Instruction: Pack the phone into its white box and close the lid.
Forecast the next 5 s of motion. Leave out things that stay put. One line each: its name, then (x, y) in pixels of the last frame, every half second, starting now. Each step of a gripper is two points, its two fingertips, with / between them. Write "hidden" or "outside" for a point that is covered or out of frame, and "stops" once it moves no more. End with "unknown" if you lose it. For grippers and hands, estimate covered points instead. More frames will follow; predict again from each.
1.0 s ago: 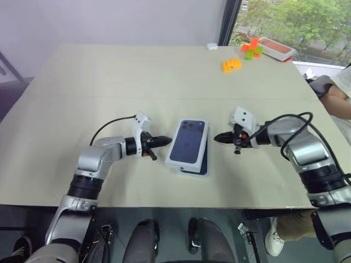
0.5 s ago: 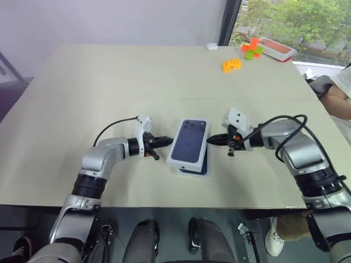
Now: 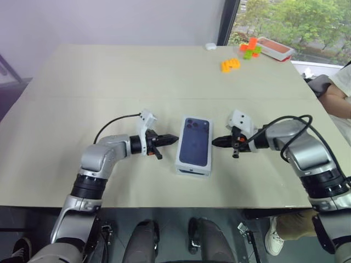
white box lid with blue phone picture: (195, 144) (197, 146) (196, 147) (196, 147) (194, 148) (194, 149) stops
left gripper: (179, 138)/(177, 139) (179, 145)/(177, 146) (179, 145)/(178, 146) (188, 131)/(186, 132) (188, 139)/(186, 140) (178, 135)/(176, 135) (181, 132)/(179, 133) (183, 132)/(181, 134) (182, 135)/(180, 136) (181, 137)/(179, 137) (181, 142)/(178, 139)
right gripper: (212, 142)/(213, 143) (213, 147)/(215, 147) (213, 147)/(214, 147) (206, 134)/(208, 135) (206, 142)/(208, 143) (213, 136)/(215, 137) (213, 132)/(215, 134) (213, 134)/(214, 136) (213, 136)/(214, 137) (212, 139)/(214, 139) (207, 145)/(209, 143)

